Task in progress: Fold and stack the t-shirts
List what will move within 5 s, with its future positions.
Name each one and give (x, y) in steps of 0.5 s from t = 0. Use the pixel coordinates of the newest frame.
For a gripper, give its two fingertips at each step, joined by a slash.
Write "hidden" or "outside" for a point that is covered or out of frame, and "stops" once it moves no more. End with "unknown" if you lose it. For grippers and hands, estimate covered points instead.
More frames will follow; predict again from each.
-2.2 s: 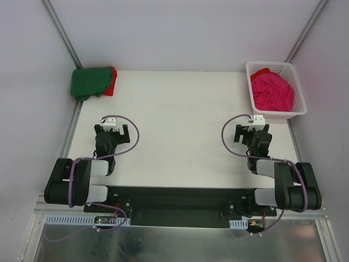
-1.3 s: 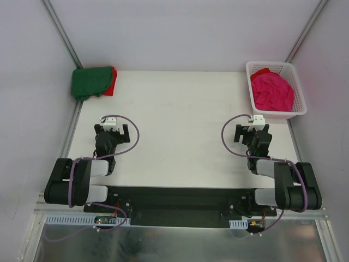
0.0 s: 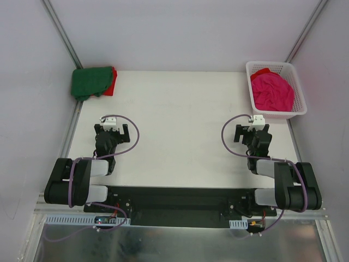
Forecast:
pink t-shirt: (272, 92) (272, 92) (272, 92) (272, 92) (272, 92) (272, 92) (272, 92) (272, 92) (271, 92) (269, 82) (218, 100)
robot's right gripper: (237, 129)/(255, 129) (239, 121)/(258, 121) (249, 88)/(270, 91) (252, 74)/(273, 76) (268, 84)/(286, 90) (258, 85)/(274, 92) (256, 83)/(270, 90) (260, 85)/(263, 86) (263, 89)/(263, 89) (275, 59)/(275, 59) (222, 59)/(222, 59)

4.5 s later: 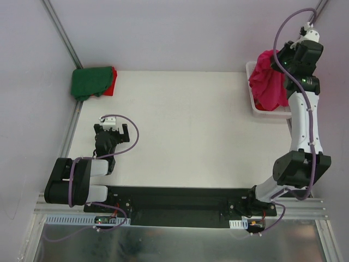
pink t-shirt: (269, 82) (217, 101) (191, 121) (201, 137) (201, 139) (202, 139) (202, 139) stops
robot's left gripper: (107, 128)/(126, 128) (107, 128)/(126, 128) (107, 128)/(126, 128) (106, 128)/(124, 127) (107, 113)/(126, 110) (118, 113)/(134, 108) (136, 123)/(150, 121) (170, 143)/(184, 147) (175, 142)/(190, 146) (179, 140)/(190, 143) (183, 144)/(184, 144)
robot's right gripper: (273, 57)/(273, 57) (219, 61)/(219, 61) (198, 93)/(198, 93) (203, 116)/(203, 116) (205, 117)/(205, 117) (206, 119)/(206, 119) (208, 118)/(208, 118) (210, 118)/(210, 118) (213, 118)/(213, 118) (216, 120)/(216, 120) (217, 121)/(217, 121)

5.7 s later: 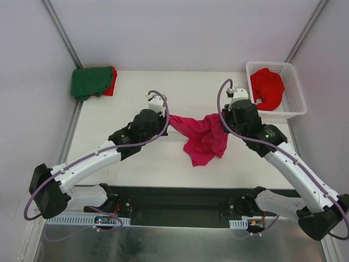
pink t-shirt: (203, 136) (197, 144) (196, 144) (196, 144) (196, 144) (196, 144) (195, 144) (183, 142) (174, 145) stops
robot's left gripper: (169, 121)/(169, 121) (158, 121)/(158, 121) (154, 122)/(154, 122) (154, 123)/(154, 123) (153, 124)/(154, 124) (153, 124)/(154, 124) (151, 124)/(152, 124) (138, 116)/(138, 117) (132, 114)/(132, 114) (135, 117)/(136, 117) (135, 119)/(136, 119)
robot's right gripper: (223, 120)/(223, 120) (219, 120)/(236, 118) (214, 137)/(230, 135) (209, 141)/(223, 140) (208, 142)/(221, 142) (210, 146)/(219, 145) (215, 144)/(215, 144) (226, 123)/(226, 123) (216, 132)/(230, 131) (194, 132)/(206, 132) (185, 134)/(196, 134)

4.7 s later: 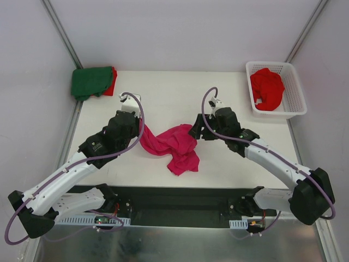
pink t-shirt: (173, 146) (173, 146) (173, 146) (173, 146) (174, 144) (180, 137) (194, 129) (201, 127) (207, 131) (206, 147) (192, 157)
robot's left gripper: (136, 118)/(136, 119) (135, 119)/(136, 119) (135, 119)/(136, 119) (135, 120)/(135, 120) (133, 120)/(134, 120) (127, 116)/(127, 116) (116, 111)/(117, 111) (95, 103)/(96, 103) (85, 105)/(86, 105) (86, 122)/(86, 122) (129, 121)/(129, 121)
robot's right gripper: (189, 132)/(201, 132) (184, 133)/(195, 134) (185, 135)/(196, 136) (188, 138)/(193, 138) (194, 137)/(194, 137) (215, 114)/(215, 114) (242, 99)/(242, 99) (256, 93)/(256, 93) (276, 99)/(276, 99) (293, 118)/(293, 118) (217, 119)/(217, 119)

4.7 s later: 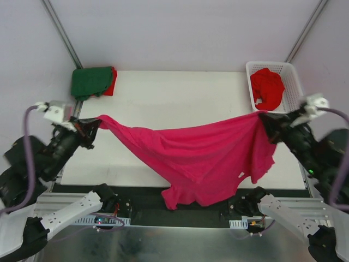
pink t-shirt: (201, 157) (186, 157) (182, 156) (176, 153) (170, 151) (169, 151) stops
robot's left gripper: (101, 117)/(101, 117) (125, 120)/(126, 120) (112, 113)/(113, 113) (100, 114)/(101, 114) (97, 119)/(98, 119) (101, 122)/(102, 122) (103, 122)/(104, 122) (103, 122)/(103, 122) (102, 122)/(103, 122) (101, 123)/(102, 123) (96, 123)/(104, 123)
robot's right gripper: (260, 112)/(260, 112) (212, 117)/(212, 117) (211, 112)/(211, 112) (200, 97)/(200, 97) (187, 101)/(203, 96) (202, 120)/(220, 117) (202, 132)/(218, 133) (202, 130)/(213, 133) (200, 131)/(208, 133) (199, 126)/(204, 128) (201, 128)/(201, 128)

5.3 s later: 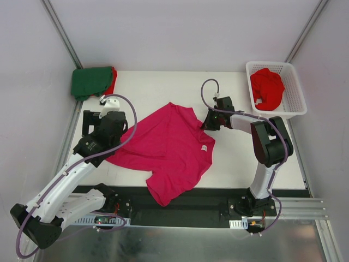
robot's left gripper: (86, 122)/(109, 123) (128, 128)/(149, 131) (152, 142)/(168, 146) (152, 150)/(165, 153) (154, 151)/(166, 153) (152, 151)/(164, 153) (154, 150)/(165, 153) (158, 150)/(165, 151) (161, 150)/(162, 151) (155, 137)/(156, 137) (133, 123)/(134, 123)
robot's right gripper: (201, 128)/(201, 128) (201, 128)/(201, 128) (202, 128)/(202, 128) (202, 128)/(202, 128) (202, 129)/(202, 129) (202, 129)/(202, 129) (202, 129)/(202, 129) (203, 130)/(203, 130) (203, 130)/(203, 130) (203, 130)/(203, 130) (210, 124)/(210, 124)

